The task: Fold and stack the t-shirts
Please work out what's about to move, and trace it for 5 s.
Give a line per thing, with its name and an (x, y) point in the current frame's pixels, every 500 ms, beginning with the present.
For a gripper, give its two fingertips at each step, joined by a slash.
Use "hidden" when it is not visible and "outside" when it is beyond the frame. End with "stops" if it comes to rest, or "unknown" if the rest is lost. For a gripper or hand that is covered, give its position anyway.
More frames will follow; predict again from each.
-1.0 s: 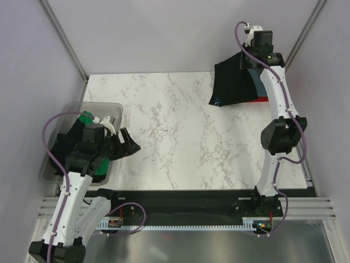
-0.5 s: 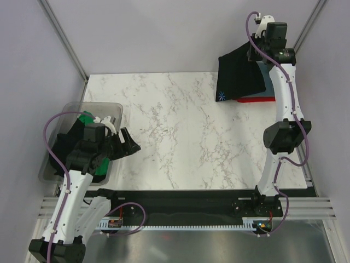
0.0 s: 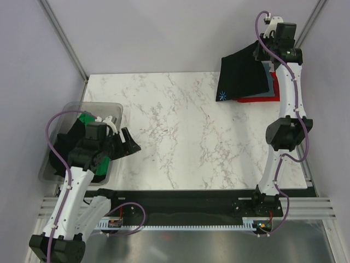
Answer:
black t-shirt with blue star print: (243, 75) (246, 72) (248, 74) (250, 77) (251, 80) (253, 82) (258, 84) (261, 84) (260, 83) (257, 81) (253, 76)
robot's right gripper: (255, 53)/(255, 53) (259, 51)/(259, 51) (267, 52)/(267, 52) (269, 71)/(283, 73) (282, 49)/(299, 57) (244, 84)/(254, 93) (264, 76)/(268, 87) (270, 58)/(281, 70) (271, 119)/(275, 123) (256, 104)/(259, 107) (239, 95)/(243, 99)

